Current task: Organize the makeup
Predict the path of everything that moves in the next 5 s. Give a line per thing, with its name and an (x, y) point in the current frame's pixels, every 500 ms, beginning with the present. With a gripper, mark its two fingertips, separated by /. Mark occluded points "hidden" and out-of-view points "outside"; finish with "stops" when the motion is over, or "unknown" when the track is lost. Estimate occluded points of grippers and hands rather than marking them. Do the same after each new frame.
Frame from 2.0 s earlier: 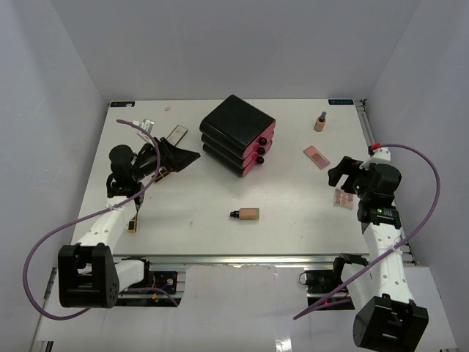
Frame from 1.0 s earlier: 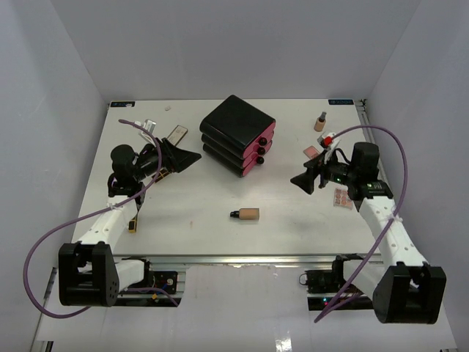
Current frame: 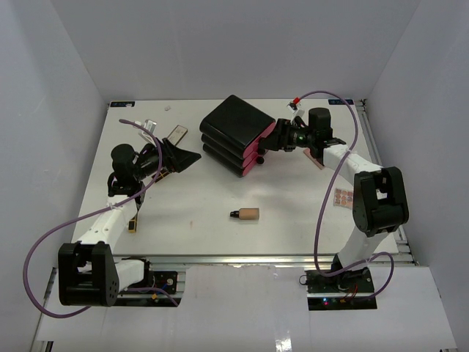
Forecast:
pink drawer with black knob: (245, 129) (245, 129) (246, 130) (254, 136) (261, 141) (265, 144) stops
robot's left gripper: (191, 153)/(200, 155) (191, 153)/(200, 155) (191, 153)/(200, 155) (191, 153)/(200, 155) (191, 153)/(200, 156) (208, 158)/(216, 165) (249, 196)/(260, 213) (246, 208)/(252, 226) (248, 205)/(252, 218) stops
robot's right gripper: (258, 145)/(268, 145) (257, 141)/(265, 142) (259, 142)/(264, 143) (277, 155)/(281, 155) (274, 156)/(284, 156) (292, 162)/(301, 158) (295, 194)/(301, 175) (302, 199)/(311, 178) stops

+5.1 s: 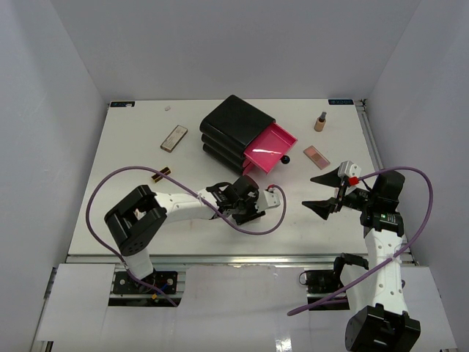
foundation bottle with black cap: (245, 214) hidden (281, 160) hidden hidden hidden hidden (278, 155) (278, 156) (278, 157) (280, 159)
robot's left gripper: (246, 208)/(249, 219) (248, 206)/(252, 215) (280, 146)/(286, 155) (279, 135)/(286, 142) (278, 137)/(284, 144) (275, 142)/(282, 150) (274, 140)/(282, 150) (266, 133)/(278, 145) (196, 151)/(218, 162) (189, 161)/(212, 173) (187, 160)/(210, 172)
robot's right gripper: (302, 201)/(310, 179) (302, 201)/(310, 179) (302, 201)/(311, 179) (302, 201)/(311, 178) (302, 201)/(311, 179) (302, 202)/(311, 180) (302, 202)/(311, 180) (303, 198)/(314, 177) (317, 167)/(337, 163) (319, 129)/(339, 132) (312, 122)/(332, 124)

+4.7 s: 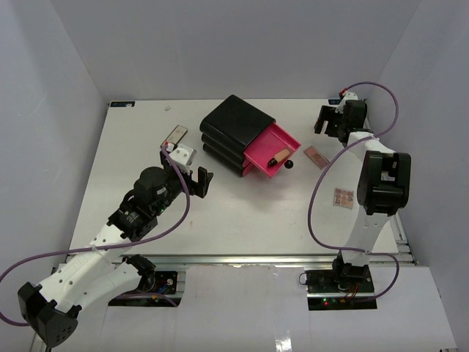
foundation bottle with grey cap: (320, 122) (320, 122) (320, 122) hidden hidden hidden hidden hidden hidden (276, 155) (276, 155)
robot's right gripper: (316, 127)/(335, 129) (311, 121)/(330, 123) (312, 125)/(327, 126) (316, 126)/(324, 126) (318, 130)/(327, 128) (290, 125)/(297, 115) (278, 142)/(279, 131) (276, 145)/(276, 135) (276, 149)/(275, 130) (278, 144)/(283, 122) (314, 168)/(314, 167)

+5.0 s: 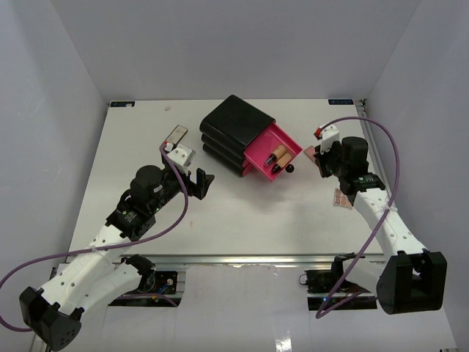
pink drawer with black knob: (271, 150) (271, 150) (269, 149) (256, 141) (250, 136) (250, 136) (248, 134) (242, 130) (237, 127) stops
foundation bottle with black cap: (282, 163) (282, 163) (279, 162) (267, 153) (259, 147) (259, 147) (258, 145) (255, 142) hidden hidden hidden
foundation bottle with grey cap: (276, 155) (276, 155) (273, 154) (260, 145) (253, 139) (254, 139) (252, 138) (250, 136) hidden hidden hidden
robot's right gripper: (315, 160)/(316, 159) (298, 176)/(298, 176) (285, 168)/(285, 168) (268, 136)/(269, 136) (261, 128)/(261, 128) (278, 137)/(278, 137) (276, 160)/(276, 160) (259, 141)/(259, 141) (255, 139)/(256, 139) (256, 152)/(265, 149) (249, 154)/(259, 152)

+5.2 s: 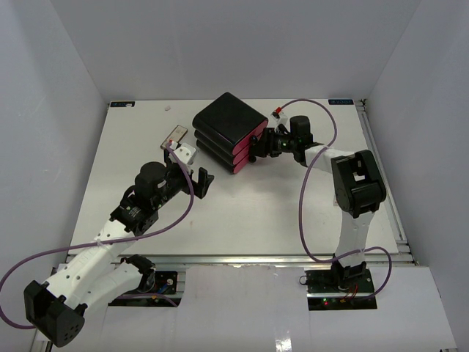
pink drawer with black knob: (236, 136) (245, 143) (254, 150) (259, 153) stops
black and gold lipstick: hidden hidden hidden hidden (161, 175) (161, 175) (162, 175) (163, 176) (170, 165) (232, 166) hidden
robot's left gripper: (192, 162)/(213, 176) (191, 162)/(213, 175) (191, 162)/(213, 175) (190, 163)/(212, 175) (164, 168)/(184, 162) (157, 168)/(177, 169) (158, 170)/(171, 174) (162, 172)/(167, 173) (177, 158)/(183, 159) (246, 160)/(252, 164) (272, 148)/(277, 151)
robot's right gripper: (248, 152)/(256, 151) (254, 155)/(258, 154) (270, 167)/(275, 166) (274, 167)/(285, 162) (293, 177)/(300, 164) (297, 182)/(304, 165) (298, 182)/(305, 166) (299, 182)/(305, 165) (300, 182)/(306, 165) (303, 180)/(310, 165) (305, 179)/(314, 164)

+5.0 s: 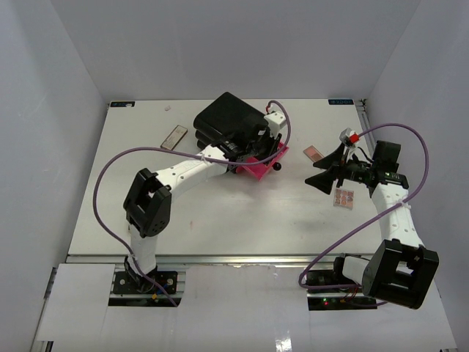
robot's left gripper: (271, 150)/(276, 154) (267, 145)/(273, 149) (266, 147)/(276, 154) (240, 140)/(260, 157) (198, 160)/(221, 175) (207, 164)/(227, 182) (208, 165)/(228, 181) (177, 161)/(200, 164) (132, 192)/(153, 181) (112, 206)/(131, 191) (122, 212)/(138, 196)
robot's right gripper: (305, 179)/(313, 164) (307, 178)/(315, 164) (309, 177)/(318, 163) (316, 177)/(332, 166) (335, 184)/(352, 169) (343, 199)/(358, 183) (334, 200)/(350, 187) (325, 189)/(341, 177) (310, 191)/(324, 179) (309, 193)/(323, 182) (312, 195)/(326, 185)

